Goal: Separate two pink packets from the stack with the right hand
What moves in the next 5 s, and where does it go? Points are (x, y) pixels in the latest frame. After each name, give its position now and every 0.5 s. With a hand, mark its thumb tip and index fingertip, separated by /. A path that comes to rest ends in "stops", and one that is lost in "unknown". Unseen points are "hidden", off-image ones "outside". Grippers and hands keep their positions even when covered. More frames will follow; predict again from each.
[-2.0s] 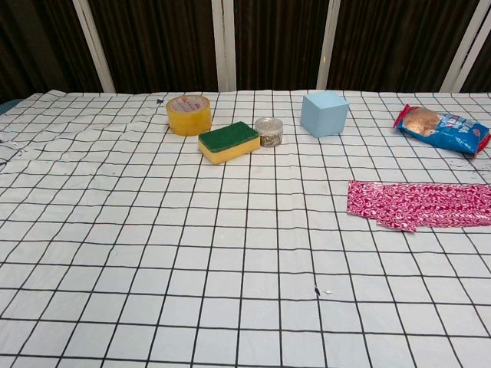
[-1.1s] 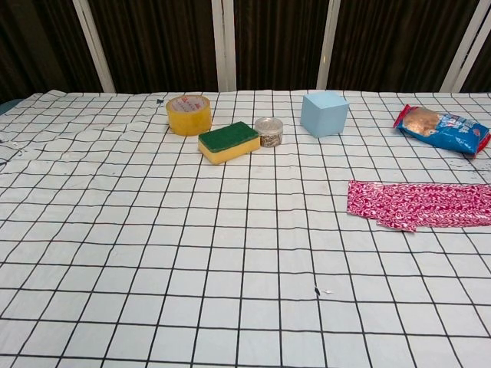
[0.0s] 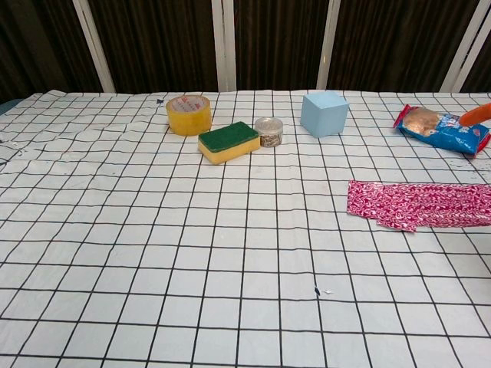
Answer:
pink patterned packet: (364, 200) (364, 200) (364, 200) (364, 200) (363, 201) (348, 202) (328, 205) (307, 212) stops
right hand: (489, 173)/(461, 122) (468, 209)/(400, 161) (435, 221)/(373, 178) (420, 231)/(364, 190) (414, 241)/(360, 203) (396, 244)/(344, 204) (371, 248)/(321, 207) (351, 254)/(299, 212) (387, 210)/(335, 169) (405, 224)/(354, 185) (409, 226)/(361, 189)

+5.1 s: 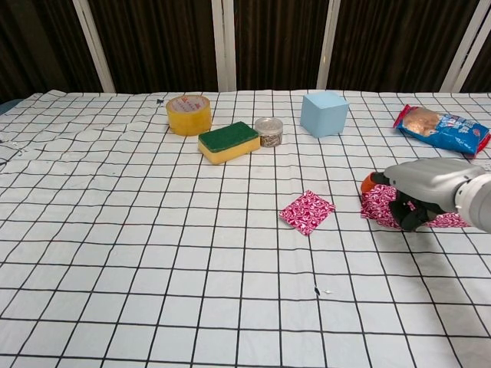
pink patterned packet: (379, 202) (379, 204) (375, 210) (368, 223) (363, 240) (361, 255) (361, 255) (361, 255) (356, 263) (351, 274) (349, 278)
right hand: (410, 226)/(363, 190) (420, 228)/(372, 192) (422, 243)/(370, 202) (421, 257)/(363, 213) (422, 277)/(356, 228) (427, 298)/(351, 242) (433, 307)/(352, 246) (438, 298)/(363, 242) (441, 309)/(361, 249) (441, 290)/(360, 227) (461, 215)/(408, 156)

